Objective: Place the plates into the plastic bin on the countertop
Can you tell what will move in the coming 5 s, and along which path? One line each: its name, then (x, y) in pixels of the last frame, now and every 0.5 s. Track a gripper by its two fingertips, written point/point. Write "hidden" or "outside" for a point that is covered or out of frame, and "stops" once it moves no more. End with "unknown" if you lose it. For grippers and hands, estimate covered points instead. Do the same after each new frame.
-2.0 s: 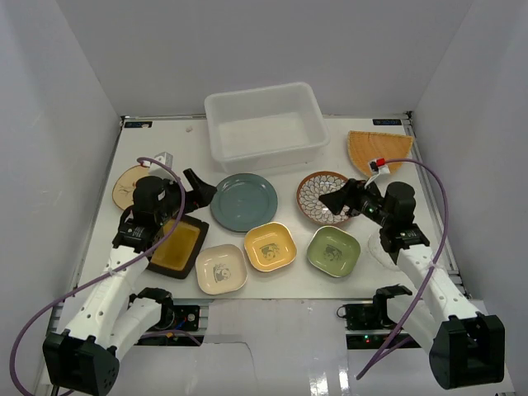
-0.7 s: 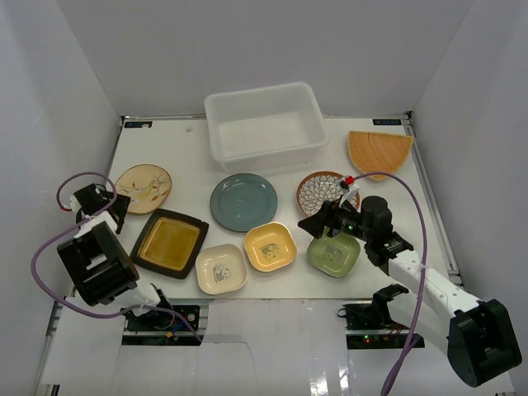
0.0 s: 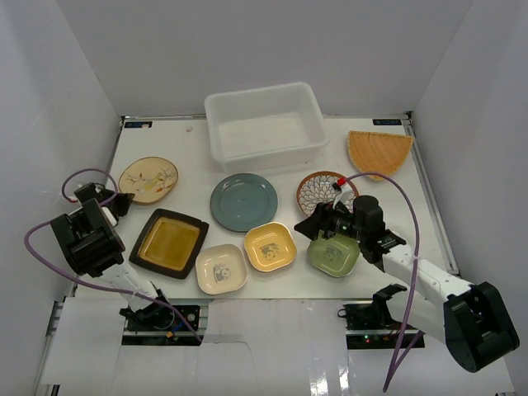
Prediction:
cream bird-pattern plate: (148, 180) (150, 173) (207, 111) (250, 116) (273, 130) (274, 135) stops
brown-rimmed floral plate: (328, 198) (328, 198) (328, 198) (328, 198) (328, 198) (328, 198) (327, 198) (326, 193) (335, 161) (290, 114) (270, 122)
robot's left gripper: (132, 196)/(132, 196) (136, 191)/(136, 191) (182, 121)/(182, 121) (239, 113)/(239, 113) (252, 129)/(253, 128) (250, 125)/(267, 116) (248, 93)/(267, 87) (227, 155)/(248, 154) (196, 191)/(220, 191) stops
robot's right gripper: (294, 226)/(306, 222) (282, 209)/(294, 204) (279, 194)/(292, 189) (292, 204)/(302, 200) (298, 211)/(311, 206) (323, 197)/(342, 199) (347, 201)/(361, 211) (348, 205)/(348, 205) (368, 163)/(368, 163) (314, 103)/(314, 103) (293, 120)/(293, 120)

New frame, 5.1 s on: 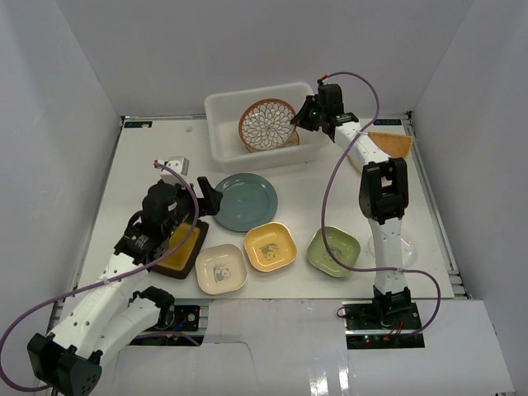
brown-rimmed floral plate: (268, 125) (269, 131) (270, 136) stops
teal round plate: (244, 202) (244, 202) (244, 202) (244, 202) (244, 202) (240, 203) (242, 201) (251, 188) (255, 157) (266, 114) (267, 127)
robot's left gripper: (195, 193)/(221, 193) (193, 193)/(218, 192) (190, 195)/(216, 193) (186, 194)/(212, 191) (188, 193)/(214, 191) (189, 192)/(214, 191) (189, 191)/(214, 191) (188, 191)/(213, 190) (176, 188)/(202, 185) (181, 189)/(207, 187) (183, 189)/(209, 188)
robot's right gripper: (293, 121)/(293, 121) (291, 131)/(291, 131) (279, 130)/(297, 137) (289, 115)/(310, 116) (279, 197)/(291, 200) (263, 197)/(267, 200) (266, 193)/(266, 193) (278, 192)/(278, 192) (287, 151)/(287, 151) (291, 108)/(291, 108) (288, 119)/(293, 124)

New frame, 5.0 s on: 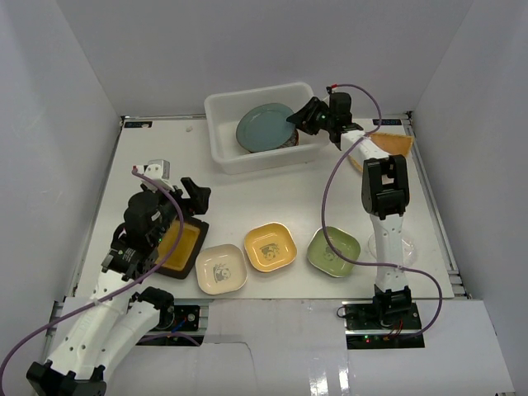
black and amber square plate: (170, 243) (170, 243) (170, 243) (170, 243) (170, 243) (166, 244) (168, 216) (189, 147) (246, 123) (265, 121) (268, 128)
robot's left gripper: (183, 189)/(209, 188) (183, 189)/(209, 188) (180, 189)/(206, 187) (169, 187)/(196, 183) (167, 187)/(194, 184) (168, 187)/(194, 184) (155, 169)/(183, 168) (157, 171)/(185, 172) (183, 196)/(208, 194) stops
robot's right gripper: (288, 119)/(293, 124) (283, 126)/(302, 131) (271, 132)/(289, 131) (215, 206)/(227, 204) (197, 226)/(207, 227) (193, 231)/(194, 231) (182, 215)/(183, 215) (230, 127)/(230, 128) (290, 105)/(290, 106) (291, 121)/(292, 122) (286, 122)/(300, 131)

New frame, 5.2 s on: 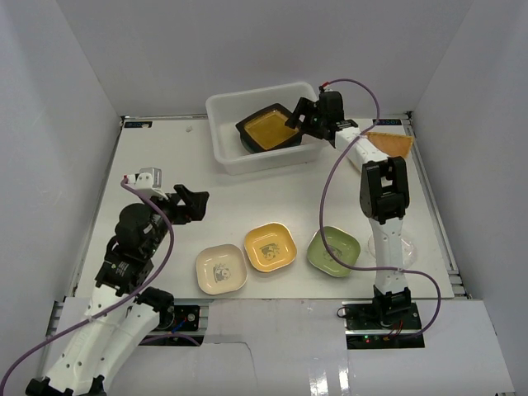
triangular woven plate: (379, 153) (379, 153) (379, 153) (380, 146) (360, 114) (286, 87) (269, 119) (271, 121) stops
robot's left gripper: (182, 193)/(207, 192) (182, 193)/(207, 194) (186, 195)/(211, 197) (189, 195)/(214, 197) (192, 196)/(217, 198) (190, 196)/(215, 197) (190, 196)/(215, 197) (190, 196)/(215, 197) (197, 203)/(221, 202) (187, 237)/(211, 230) (181, 276)/(205, 269)
robot's right gripper: (286, 123)/(304, 130) (299, 115)/(321, 117) (385, 164)/(398, 182) (376, 171)/(378, 177) (384, 138)/(384, 138) (292, 118)/(293, 118) (289, 133)/(291, 134) (287, 122)/(298, 131) (297, 125)/(317, 133) (283, 198)/(298, 196) (306, 225)/(324, 222)

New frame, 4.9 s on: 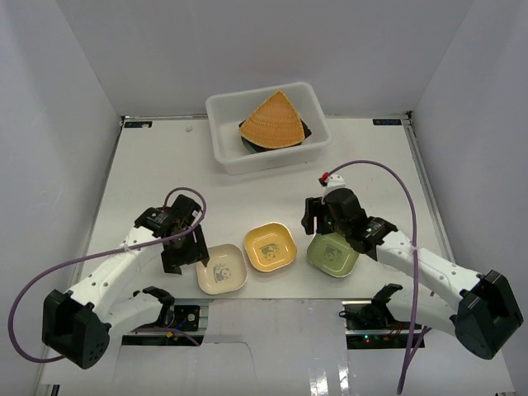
cream square panda dish: (221, 269) (221, 269) (232, 240) (252, 160) (272, 117) (268, 119) (270, 126) stops
green square panda dish: (333, 252) (333, 252) (334, 240) (334, 225) (334, 213) (332, 204) hidden hidden (274, 125) stops
yellow square panda dish: (271, 247) (271, 247) (282, 243) (282, 243) (282, 243) (282, 243) (282, 243) (282, 243) (282, 243) (279, 244) (272, 241)
robot's left gripper: (182, 272)/(205, 264) (194, 283)/(212, 278) (207, 272)/(207, 272) (230, 165)/(230, 165) (262, 124)/(262, 124) (249, 127)/(267, 120) (223, 119)/(243, 110) (226, 226)/(245, 218) (244, 242)/(265, 238) (255, 242)/(261, 242) (251, 236)/(251, 236)
robot's right gripper: (302, 221)/(320, 218) (308, 240)/(327, 237) (309, 234)/(312, 234) (312, 216)/(312, 216) (311, 212)/(311, 212) (303, 176)/(303, 176) (275, 123)/(275, 123) (258, 117)/(258, 117) (249, 126)/(264, 117) (330, 165)/(341, 165) (351, 229)/(372, 235)

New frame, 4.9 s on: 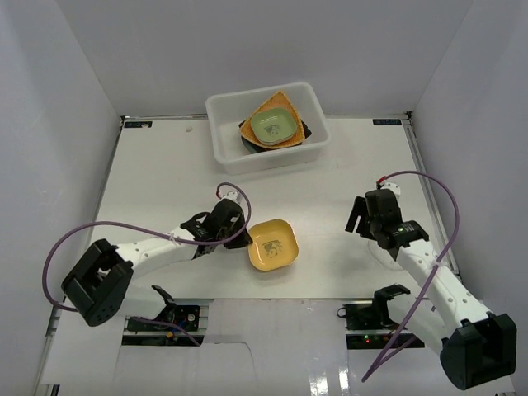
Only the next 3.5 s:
yellow square panda dish: (272, 245) (273, 227) (279, 178) (276, 117) (273, 123) stops
clear glass dish: (392, 247) (391, 248) (381, 234) (361, 218) (337, 197) hidden hidden hidden
robot's left gripper: (251, 241)/(251, 241) (249, 229)/(249, 229) (258, 182)/(258, 182) (252, 113)/(252, 113) (244, 130)/(258, 125) (219, 113)/(242, 105) (195, 189)/(217, 183) (192, 185)/(215, 179)
robot's right gripper: (350, 224)/(372, 230) (358, 244)/(374, 248) (361, 230)/(361, 230) (339, 208)/(339, 208) (316, 190)/(316, 190) (283, 130)/(283, 130) (253, 122)/(253, 122) (253, 130)/(270, 111)

